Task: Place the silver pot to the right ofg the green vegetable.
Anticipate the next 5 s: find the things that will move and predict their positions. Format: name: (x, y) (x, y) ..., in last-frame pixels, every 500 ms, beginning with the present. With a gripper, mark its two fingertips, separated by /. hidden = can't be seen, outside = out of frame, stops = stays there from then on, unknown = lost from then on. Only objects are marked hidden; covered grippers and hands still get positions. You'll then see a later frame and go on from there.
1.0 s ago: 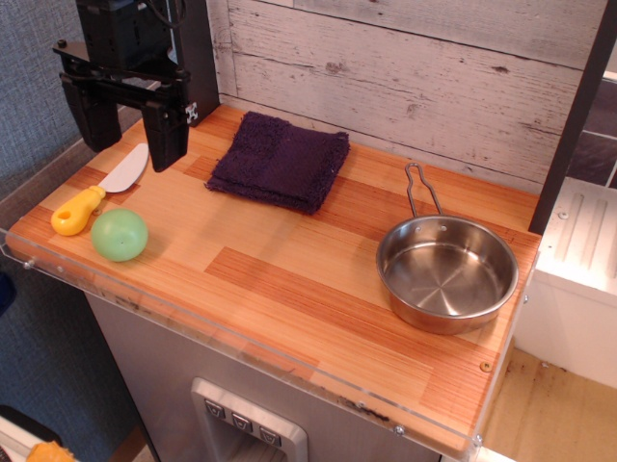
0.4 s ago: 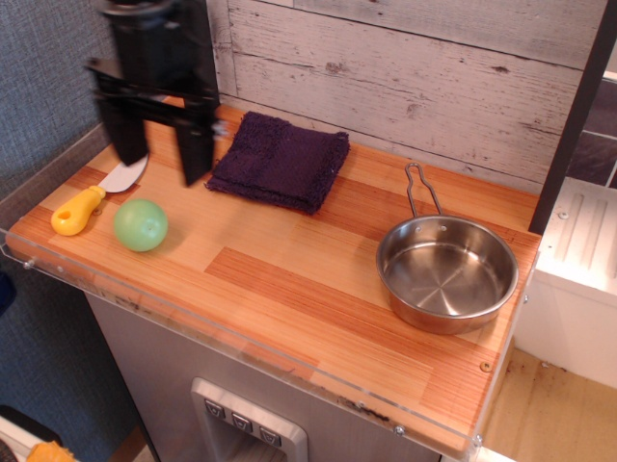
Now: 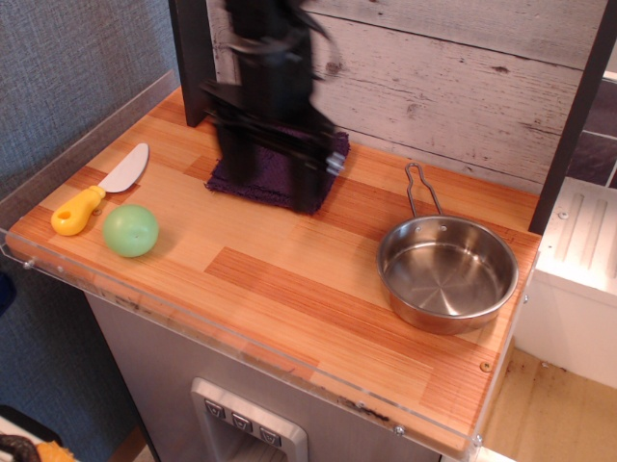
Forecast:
silver pot: (446, 270) (446, 270) (446, 270) (451, 273) (457, 273) (387, 264) (277, 272) (232, 258) (226, 260) (215, 261) (215, 261)
black robot gripper: (240, 183)/(306, 211) (315, 227)/(373, 252) (362, 249)/(411, 271) (374, 259)/(390, 267) (381, 249)/(397, 257) (306, 249)/(321, 256) (201, 267)/(217, 270) (158, 259)/(176, 262) (151, 276)/(171, 278) (122, 278)/(183, 282) (117, 238)/(189, 245)

